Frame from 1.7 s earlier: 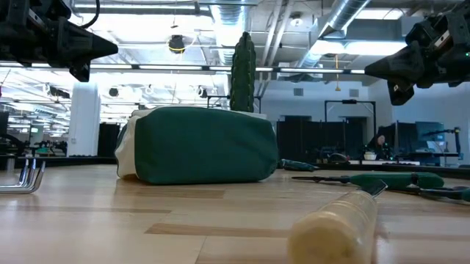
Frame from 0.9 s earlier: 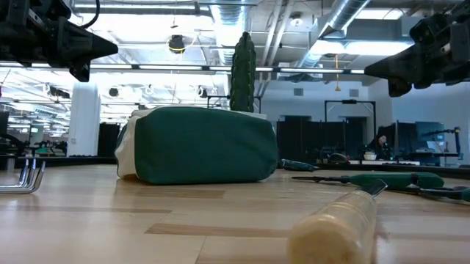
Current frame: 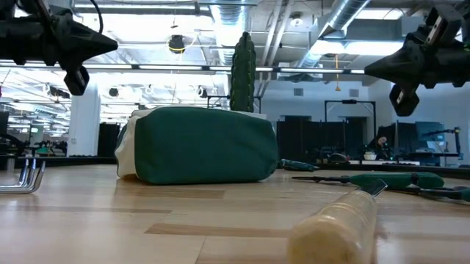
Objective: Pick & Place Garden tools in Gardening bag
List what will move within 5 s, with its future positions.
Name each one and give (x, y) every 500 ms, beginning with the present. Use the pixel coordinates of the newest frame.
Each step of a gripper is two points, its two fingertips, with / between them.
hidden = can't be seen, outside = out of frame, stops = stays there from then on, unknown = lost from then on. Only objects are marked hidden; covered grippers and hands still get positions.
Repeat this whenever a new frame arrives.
robot's left gripper: (118, 46)/(118, 46) (118, 46)/(118, 45) (118, 45)/(118, 44) (118, 44)/(118, 44) (118, 39)/(118, 38) (118, 31)/(118, 30) (128, 21)/(128, 20) outside (147, 2)/(147, 1) outside outside
robot's right gripper: (364, 71)/(364, 71) (364, 71)/(364, 71) (364, 71)/(364, 71) (364, 71)/(364, 71) (364, 63)/(364, 63) (366, 43)/(366, 43) (368, 31)/(368, 31) (366, 6)/(366, 6) (321, 17)/(321, 17) (308, 1)/(308, 1) outside

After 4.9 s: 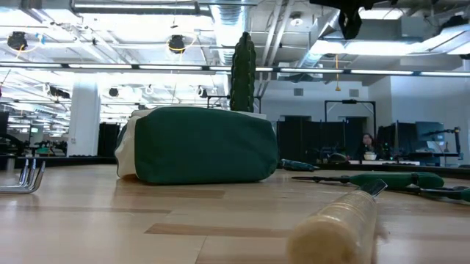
green and cream canvas gardening bag: (196, 144) (196, 144) (196, 144) (196, 144) (196, 144) (196, 144) (196, 144) (195, 144) (195, 144) (195, 144) (184, 135)
robot's left gripper: outside outside (198, 28)/(198, 27) (169, 85)/(169, 85) (163, 101)/(164, 99) (151, 122)/(152, 115) (158, 125)/(160, 114) (163, 144)/(167, 136) (167, 131)/(170, 127) (172, 102)/(172, 102) (168, 66)/(168, 66)
robot's right gripper: outside outside outside (310, 7)/(310, 7) (312, 12)/(312, 12) stops

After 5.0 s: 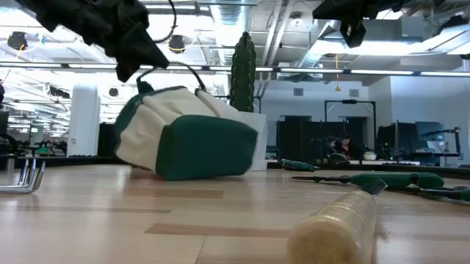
green and cream canvas gardening bag: (184, 135) (156, 111) (176, 126) (185, 128) (186, 128) (189, 130) stops
robot's left gripper: (168, 66)/(168, 66) (167, 27)/(168, 27) (186, 59)/(186, 58) (190, 42)/(190, 41) (192, 41)/(192, 39) (197, 36)/(198, 27) (189, 26)/(189, 23) (140, 75)/(140, 75) (110, 110)/(110, 110) (102, 112)/(102, 112) (118, 126)/(118, 126)
robot's right gripper: (312, 13)/(312, 13) (312, 15)/(312, 15) (312, 15)/(312, 15) (312, 16)/(312, 16) (313, 18)/(313, 18) (313, 21)/(313, 21) (305, 37)/(305, 37) (297, 50)/(297, 50) (288, 88)/(288, 88) (259, 122)/(259, 122) (247, 128)/(247, 128)

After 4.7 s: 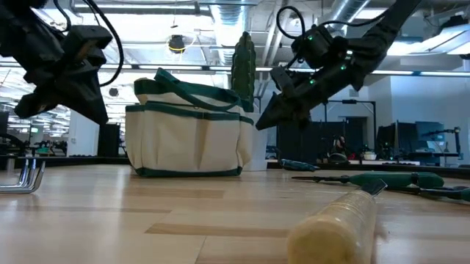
green and cream canvas gardening bag: (189, 130) (191, 129) (193, 128) (206, 128) (223, 129) (237, 129) (240, 129) stops
robot's left gripper: (108, 121)/(108, 121) (118, 133)/(118, 133) (134, 137)/(134, 137) (153, 134)/(153, 134) (183, 148)/(183, 148) (192, 146)/(192, 146) (192, 147)/(192, 147) (179, 143)/(179, 143) (174, 82)/(174, 82) (180, 65)/(180, 65) (204, 59)/(204, 59)
robot's right gripper: (254, 126)/(254, 126) (235, 128)/(235, 128) (240, 138)/(240, 138) (259, 130)/(259, 130) (273, 140)/(273, 140) (287, 130)/(287, 130) (308, 137)/(308, 137) (316, 101)/(316, 101) (313, 82)/(313, 82) (295, 72)/(295, 72) (296, 75)/(296, 75)

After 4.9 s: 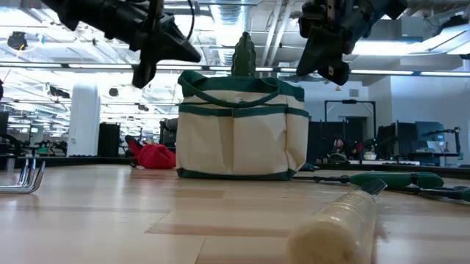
robot's left gripper: (201, 59)/(201, 59) (208, 69)/(208, 69) (214, 85)/(215, 85) (211, 100)/(211, 100) (210, 101)/(210, 101) (210, 95)/(210, 95) (207, 76)/(207, 76) (199, 94)/(199, 94) (199, 94)/(199, 94) (207, 64)/(207, 64) (200, 41)/(200, 41)
robot's right gripper: (296, 75)/(296, 75) (281, 87)/(281, 87) (266, 92)/(266, 92) (279, 89)/(279, 89) (289, 91)/(289, 91) (293, 93)/(293, 93) (293, 92)/(293, 92) (293, 92)/(293, 92) (293, 92)/(293, 92) (274, 86)/(274, 86) (277, 48)/(277, 48)

